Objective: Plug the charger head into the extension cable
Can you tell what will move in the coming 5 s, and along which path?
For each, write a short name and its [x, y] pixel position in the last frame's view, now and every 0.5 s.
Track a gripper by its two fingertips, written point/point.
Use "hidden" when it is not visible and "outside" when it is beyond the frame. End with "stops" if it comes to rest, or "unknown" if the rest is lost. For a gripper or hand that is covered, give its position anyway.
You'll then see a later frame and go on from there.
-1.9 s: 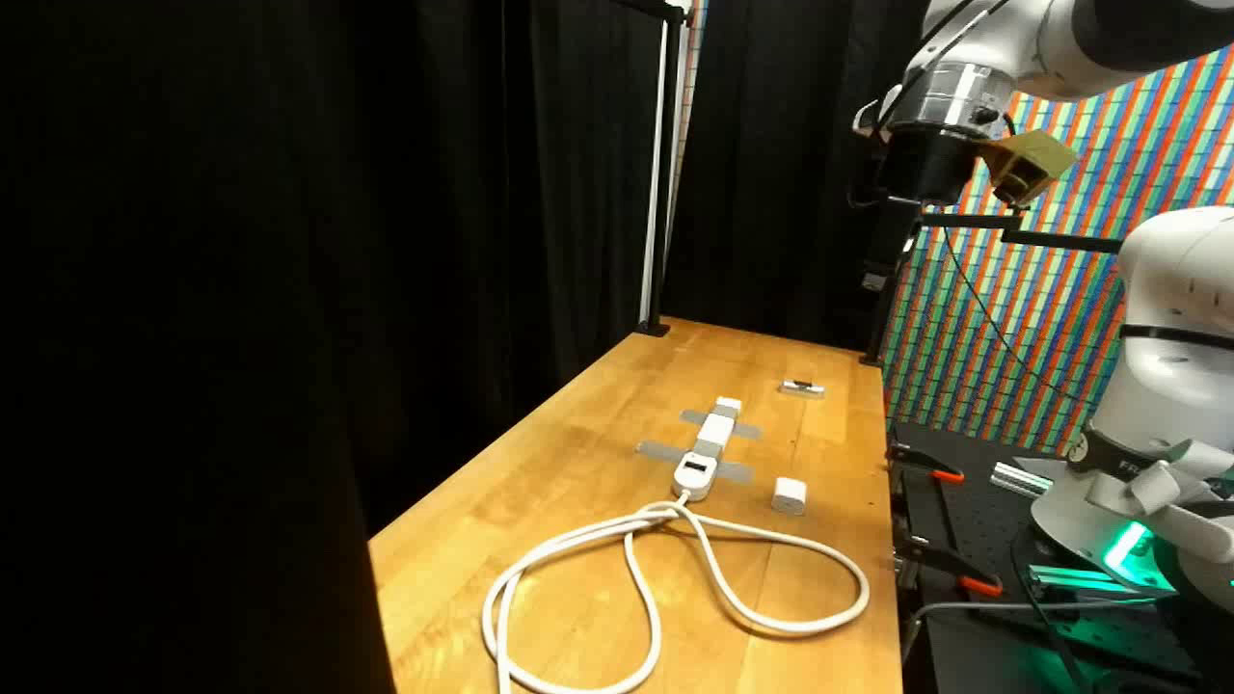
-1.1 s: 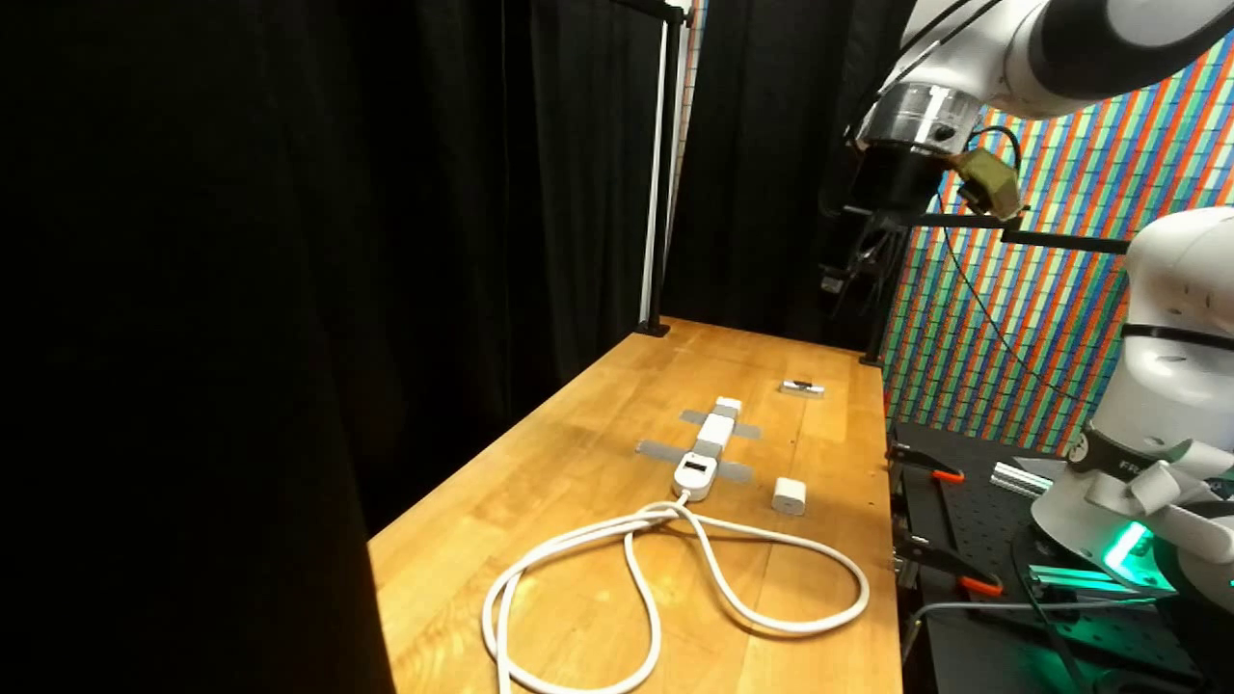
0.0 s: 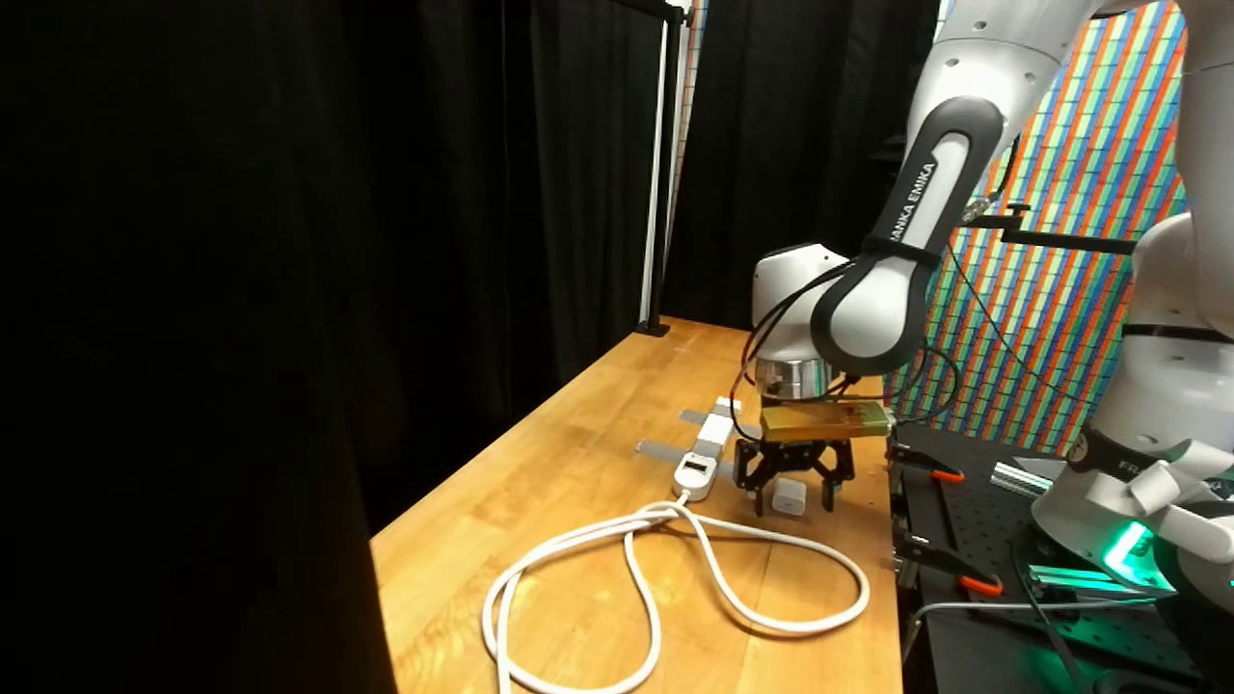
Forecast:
white charger head: [789, 495] [789, 495] [789, 495] [789, 495] [784, 495] [778, 497] [777, 497] [767, 477] [745, 401] [747, 353] [751, 382]
gripper: [825, 507]/[762, 514] [797, 525]/[733, 518] [804, 527]/[740, 516] [807, 512]/[745, 504] [793, 501]/[750, 495] [797, 506]/[754, 501] [793, 508]/[761, 503] [782, 489]/[750, 482] [751, 397]/[721, 385] [764, 364]/[737, 347] [769, 405]/[743, 386]

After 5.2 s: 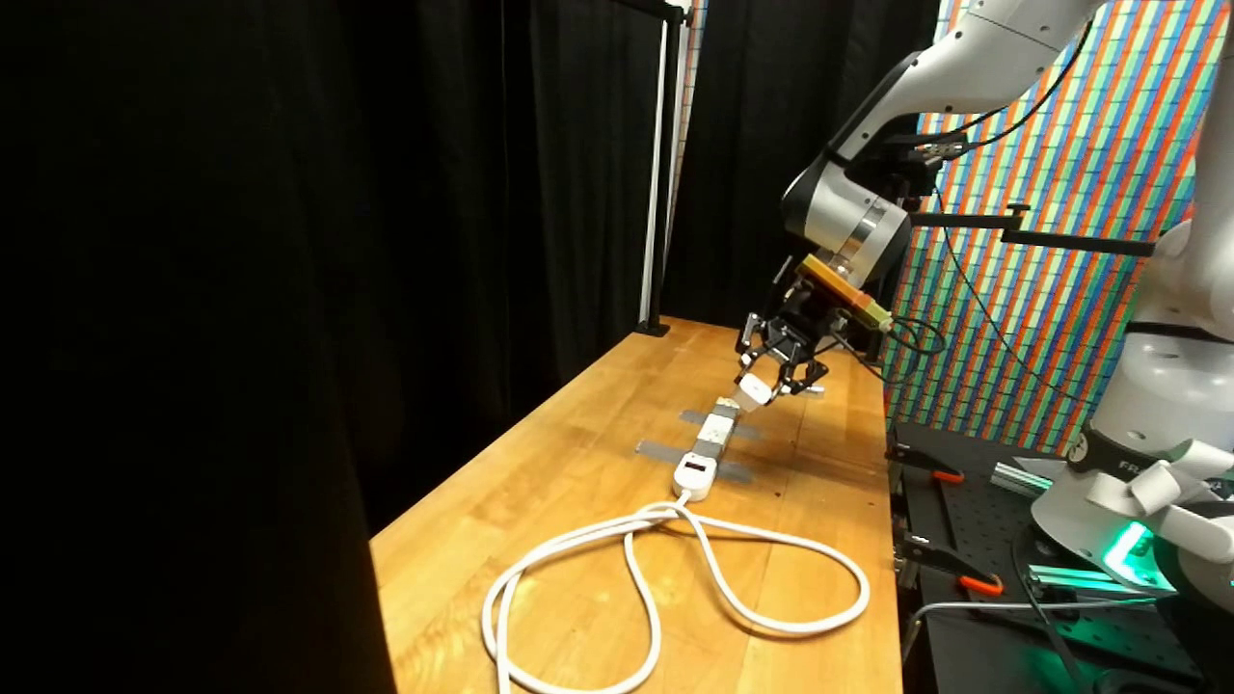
white charger head: [752, 393] [745, 390] [741, 379] [734, 384] [722, 387] [719, 397] [719, 408] stops
gripper: [769, 404]/[744, 385] [765, 400]/[737, 384] [760, 375]/[729, 367] [755, 390]/[725, 385] [739, 388]/[712, 381] [735, 399]/[709, 392] [738, 408]/[711, 402] stops

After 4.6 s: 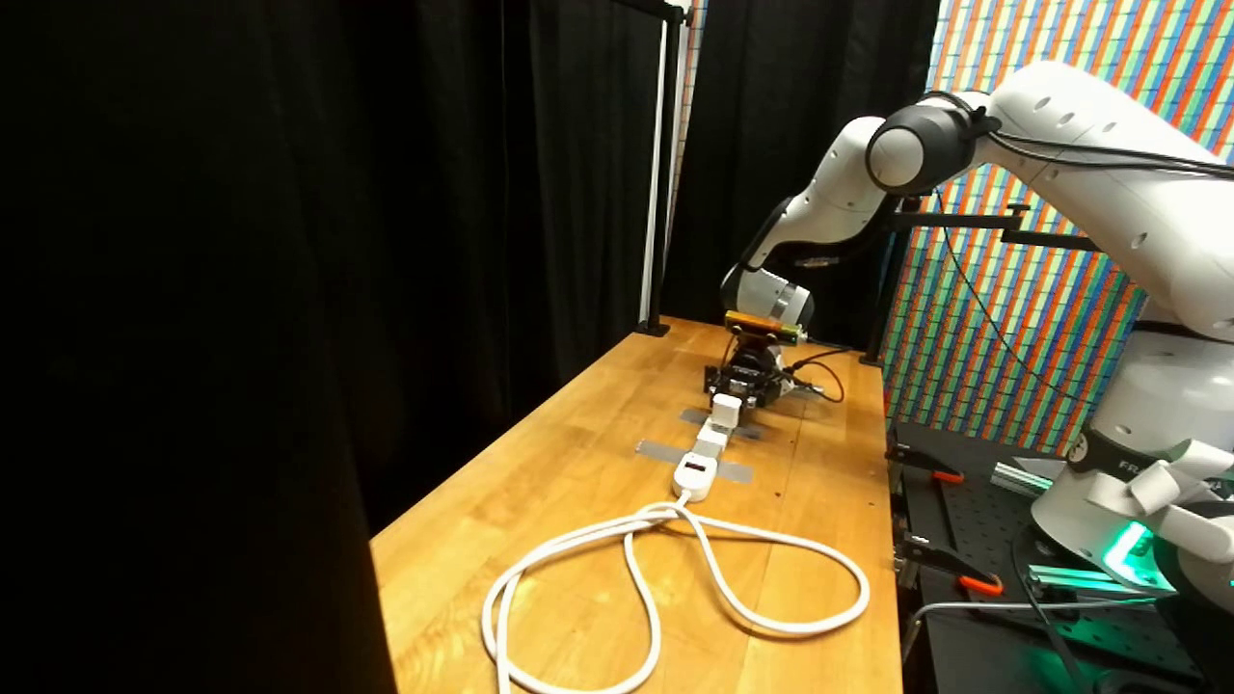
gripper: [744, 412]/[718, 406] [737, 409]/[711, 402] [736, 409]/[711, 402] [738, 411]/[712, 404] [738, 411]/[712, 404] [751, 411]/[703, 398] [750, 388]/[701, 372] [746, 353]/[696, 338] [741, 339]/[689, 325] [761, 335]/[707, 331] [768, 340]/[714, 340]

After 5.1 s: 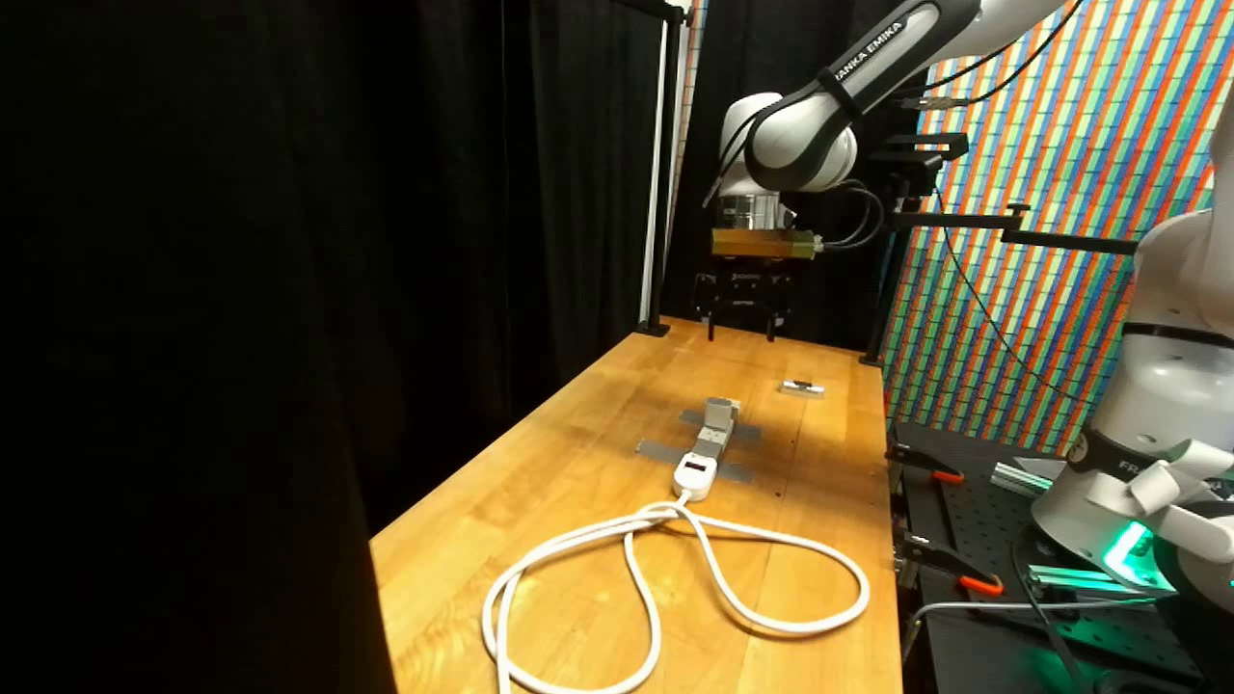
gripper: [768, 340]/[714, 340] [763, 342]/[731, 343] [737, 359]/[734, 359] [729, 377]/[725, 377] [721, 384]/[717, 384] [720, 392]/[716, 391] [723, 401]/[719, 401] [722, 402]/[718, 401] [723, 404]/[719, 403] [736, 400]/[717, 398] [759, 351]/[710, 345]

